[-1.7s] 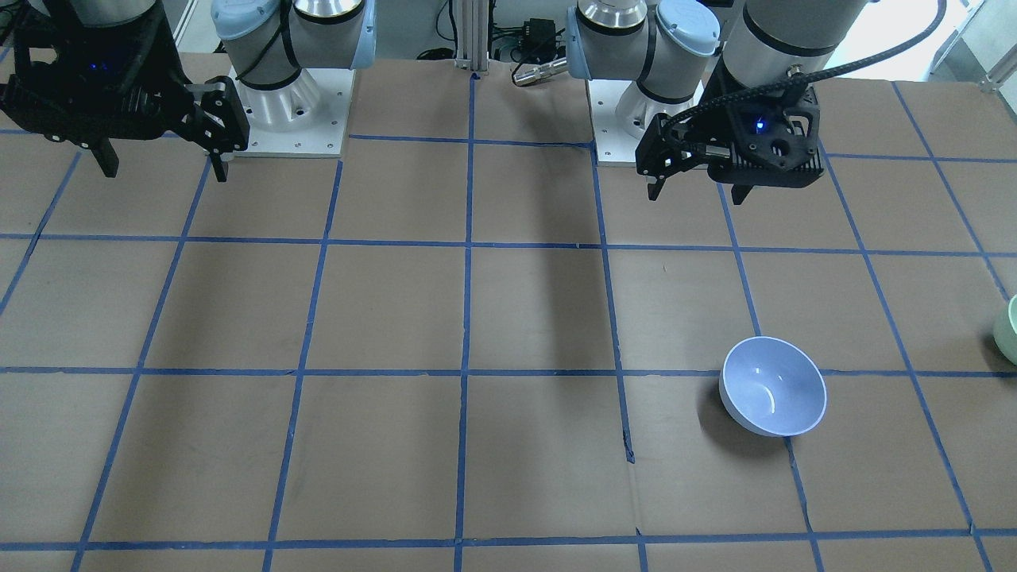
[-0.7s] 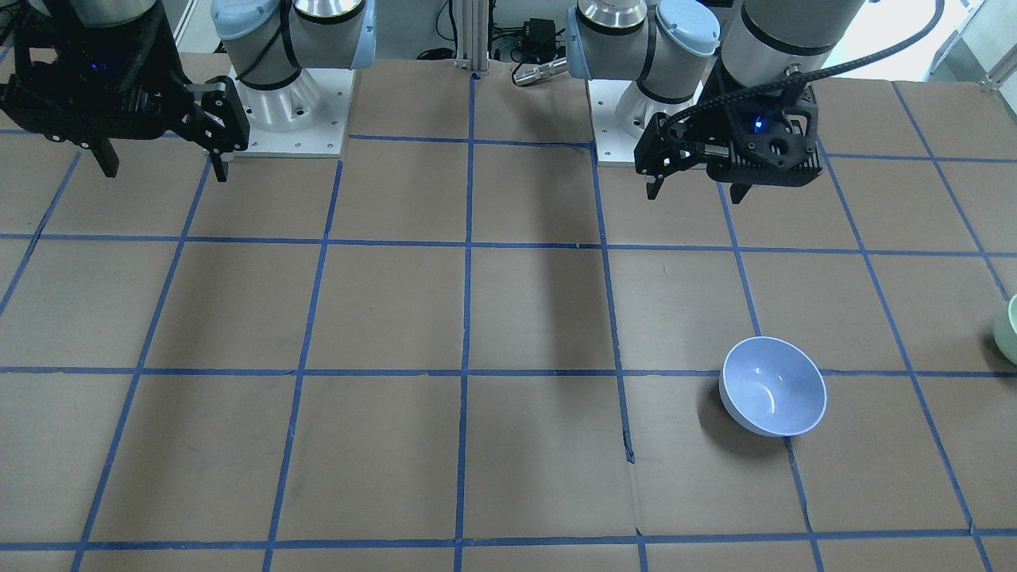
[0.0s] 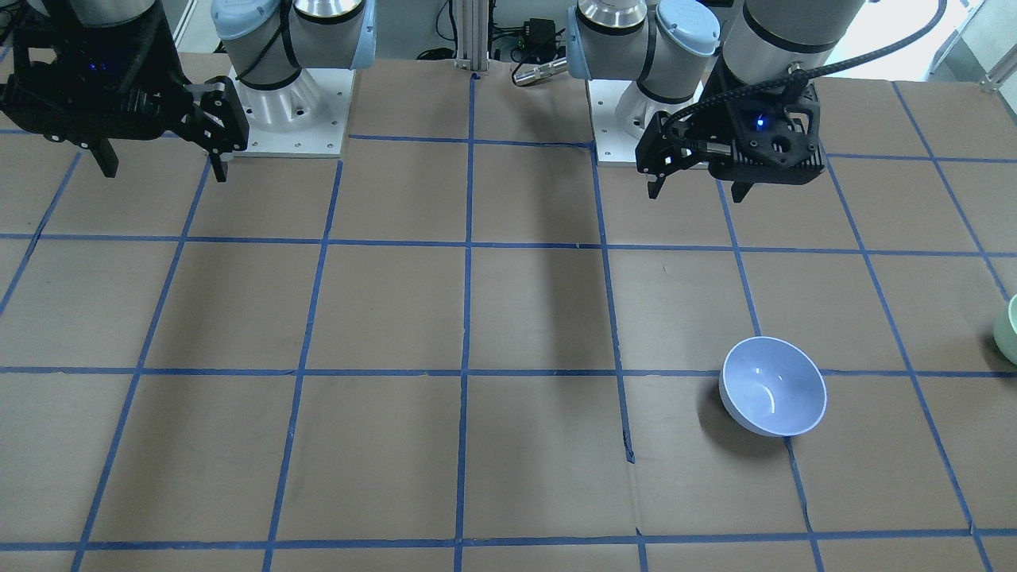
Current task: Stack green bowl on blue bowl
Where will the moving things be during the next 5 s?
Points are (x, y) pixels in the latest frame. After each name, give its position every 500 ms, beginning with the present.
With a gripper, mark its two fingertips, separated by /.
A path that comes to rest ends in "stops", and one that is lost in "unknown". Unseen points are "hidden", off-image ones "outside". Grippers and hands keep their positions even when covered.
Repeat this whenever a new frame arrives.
robot's left gripper: (730, 198)/(653, 194) (730, 197)/(653, 193) (736, 199)/(659, 195) (787, 207)/(709, 199) (901, 219)/(825, 199) (987, 228)/(916, 196) outside/(976, 199) outside/(998, 223) outside/(1010, 246) outside/(1009, 265) outside/(1004, 278)

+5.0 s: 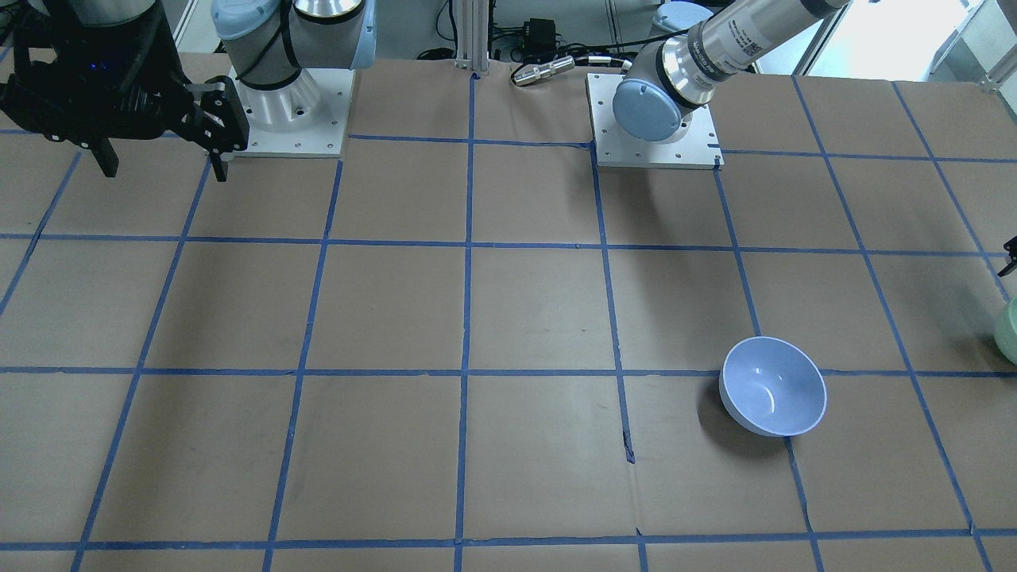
green bowl: (1015, 332) (1015, 332) (1015, 332) (1015, 335) (1015, 337) hidden hidden hidden hidden (940, 407) (886, 397)
robot's left gripper: outside/(1004, 278) outside/(1003, 287) outside/(998, 291) outside/(1003, 299) outside outside outside outside (996, 337)/(993, 333) (891, 359)/(888, 355) (801, 357)/(799, 354)

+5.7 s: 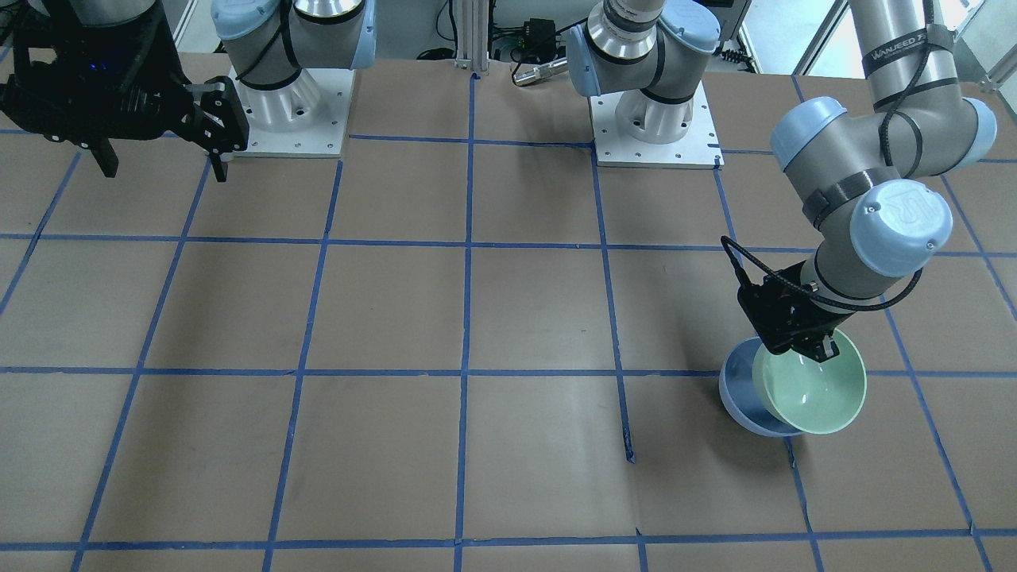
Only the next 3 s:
green bowl: (809, 381) (799, 382) (788, 382) stops
robot's left gripper: (775, 338)/(773, 335) (771, 343)/(762, 330) (797, 353)/(754, 309) (793, 313)/(726, 280) (761, 258)/(687, 246) (725, 222)/(650, 216) (714, 200)/(639, 194)

